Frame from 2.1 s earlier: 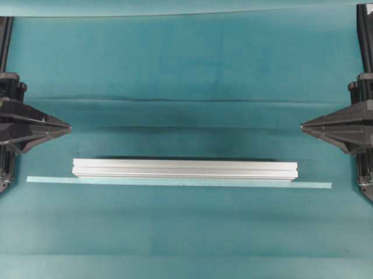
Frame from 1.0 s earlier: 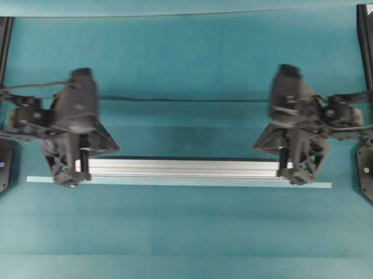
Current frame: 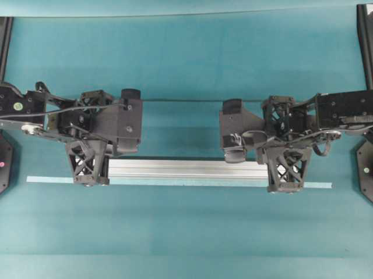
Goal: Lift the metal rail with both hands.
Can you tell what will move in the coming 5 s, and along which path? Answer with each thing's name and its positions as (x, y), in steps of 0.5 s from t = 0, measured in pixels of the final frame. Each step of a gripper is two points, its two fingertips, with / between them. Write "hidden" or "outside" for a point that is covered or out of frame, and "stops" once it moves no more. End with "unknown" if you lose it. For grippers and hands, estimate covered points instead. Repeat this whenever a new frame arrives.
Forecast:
silver metal rail: (185, 170) (185, 170) (185, 170) (185, 170) (185, 170) (185, 170) (185, 170) (185, 170) (185, 166) (183, 157) (181, 148)
robot's left gripper: (134, 154)/(134, 154) (132, 145)/(130, 166) (134, 141)/(129, 180) (131, 146)/(128, 184) (133, 149)/(131, 185) (136, 153)/(134, 188) (134, 166)/(134, 180) (134, 167)/(133, 181) (132, 162)/(131, 176) (122, 150)/(123, 166) (122, 142)/(122, 159)
robot's right gripper: (255, 162)/(255, 161) (250, 175)/(250, 141) (246, 181)/(248, 143) (242, 189)/(244, 152) (240, 192)/(243, 157) (241, 193)/(243, 159) (242, 183)/(243, 168) (242, 183)/(243, 169) (245, 180)/(247, 165) (249, 170)/(251, 154) (253, 163)/(255, 145)

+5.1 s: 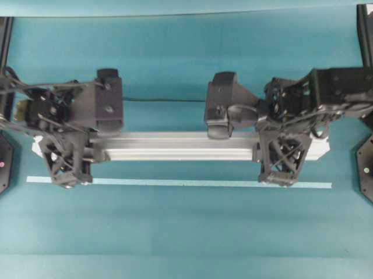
silver metal rail: (181, 146) (181, 135) (181, 125) (182, 119) (183, 131) (185, 143) (185, 153) (184, 162) (185, 166) (187, 169) (187, 170)
robot's left gripper: (120, 140)/(120, 157) (112, 123)/(113, 142) (112, 114)/(113, 134) (112, 110)/(113, 131) (114, 113)/(114, 133) (121, 136)/(122, 153) (124, 151)/(125, 166) (127, 159)/(127, 173) (125, 162)/(126, 175) (132, 165)/(132, 178) (130, 165)/(130, 178)
robot's right gripper: (254, 161)/(255, 143) (264, 150)/(266, 129) (267, 141)/(269, 120) (270, 137)/(272, 115) (271, 138)/(273, 116) (258, 156)/(260, 138) (248, 167)/(250, 152) (243, 174)/(245, 159) (243, 181)/(245, 166) stops

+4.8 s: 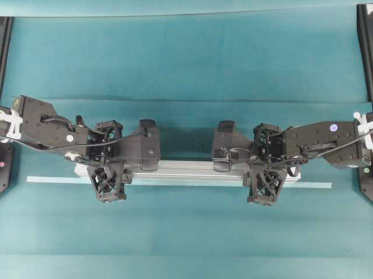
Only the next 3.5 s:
robot's left gripper: (131, 165)/(131, 178) (129, 165)/(129, 178) (131, 165)/(131, 178) (133, 166)/(133, 179) (131, 158)/(131, 191) (125, 145)/(125, 181) (118, 130)/(118, 170) (125, 124)/(124, 166)
robot's right gripper: (246, 183)/(248, 168) (243, 182)/(245, 168) (241, 181)/(243, 167) (241, 181)/(243, 166) (241, 188)/(246, 155) (239, 179)/(245, 143) (252, 171)/(256, 130) (252, 161)/(255, 118)

